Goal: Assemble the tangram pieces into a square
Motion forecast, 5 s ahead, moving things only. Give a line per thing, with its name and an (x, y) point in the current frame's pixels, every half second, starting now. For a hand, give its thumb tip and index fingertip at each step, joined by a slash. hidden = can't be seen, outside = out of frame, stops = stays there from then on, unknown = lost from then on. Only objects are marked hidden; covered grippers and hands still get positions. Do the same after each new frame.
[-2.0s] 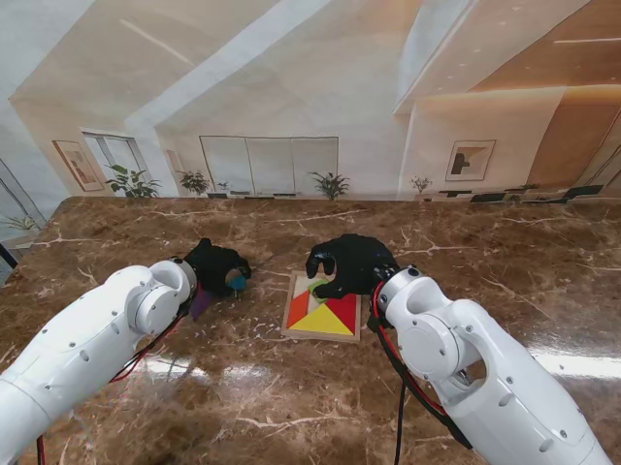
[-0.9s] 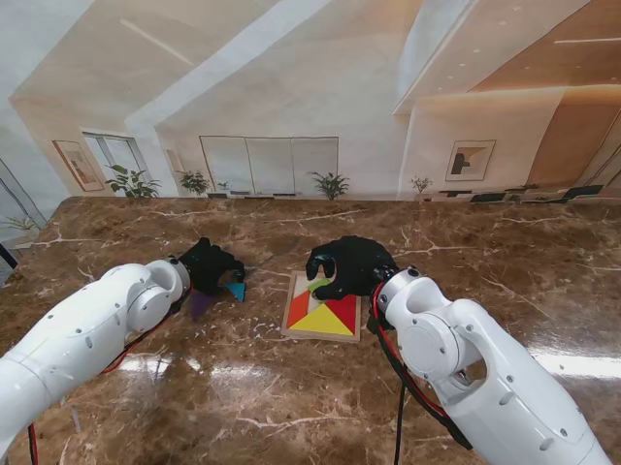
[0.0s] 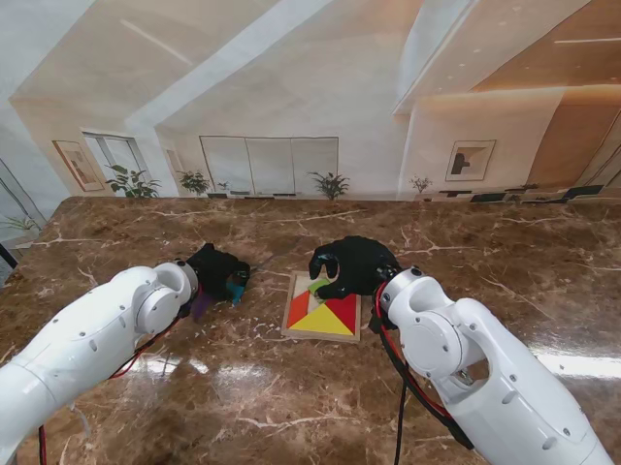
blue triangle tangram piece: (235, 292) (236, 292) (239, 290) (243, 292) (247, 294) stops
left robot hand: (230, 295)/(242, 284) (231, 295)/(244, 284) (233, 294)/(246, 280) (234, 293)/(246, 282) (236, 292)/(245, 283) (242, 294)/(248, 282) (242, 299)/(255, 286) stops
right robot hand: (317, 293)/(313, 277) (318, 293)/(314, 277) (318, 292)/(314, 276) (320, 291)/(317, 276) (322, 291)/(319, 277) (323, 293)/(319, 279) (325, 292)/(322, 278) (327, 292)/(324, 277) stops

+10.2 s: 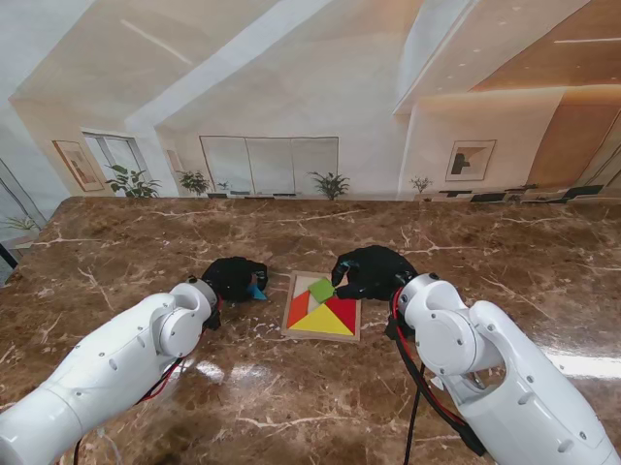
blue triangle tangram piece: (255, 292) (258, 294) (260, 295) (261, 298) (262, 299) (262, 300) (264, 300) (267, 303) (272, 305) stops
left robot hand: (250, 296)/(261, 288) (252, 295)/(263, 290) (254, 297)/(265, 292) (255, 299)/(266, 294) (256, 300)/(266, 295) (257, 301)/(265, 296) (258, 301)/(267, 297) (259, 302)/(268, 296) (260, 303)/(271, 293) (263, 305)/(276, 291) (267, 306)/(280, 294)

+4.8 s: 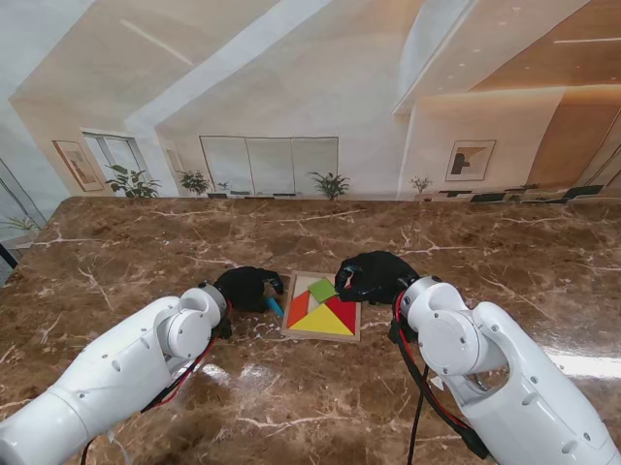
blue triangle tangram piece: (273, 305) (275, 306) (276, 307) (286, 303) (299, 301) (308, 301) (312, 303) (312, 308) (308, 306) (307, 303) (310, 301)
left robot hand: (266, 306)/(280, 293) (270, 306)/(278, 297) (270, 307)/(278, 300) (280, 301)/(289, 296) (292, 299)/(303, 294) (301, 297)/(313, 294) (306, 299)/(317, 297) (307, 303)/(317, 302) (303, 301)/(314, 301) (302, 298)/(313, 297) (303, 298)/(318, 294)

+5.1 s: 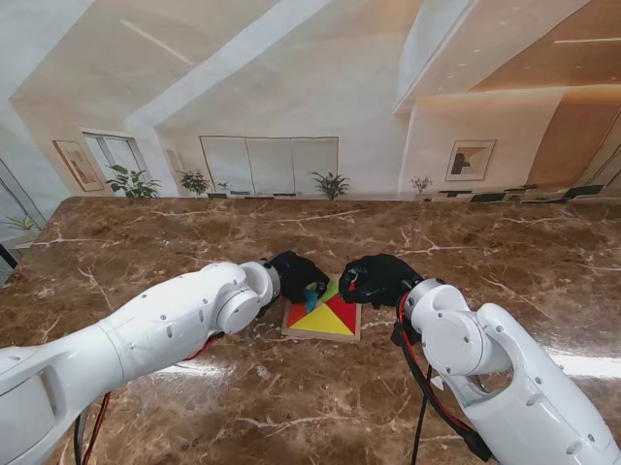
left robot hand: (304, 298)/(319, 294) (304, 297)/(322, 291) (296, 292)/(312, 284) (277, 281)/(290, 269) (255, 275)/(263, 259) (232, 272)/(234, 251) (200, 288)/(194, 264) (198, 303)/(186, 280) (207, 309)/(190, 288) (212, 307)/(195, 288) (213, 308)/(197, 288)

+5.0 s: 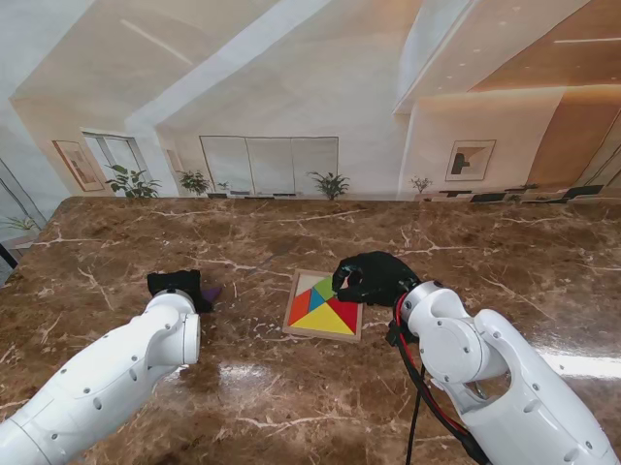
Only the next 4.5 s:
left robot hand: (213, 308)/(197, 288) (214, 310)/(200, 288) (218, 310)/(203, 288) (221, 308)/(206, 287) (222, 307)/(209, 287) (221, 308)/(211, 288) (220, 308)/(213, 288) stops

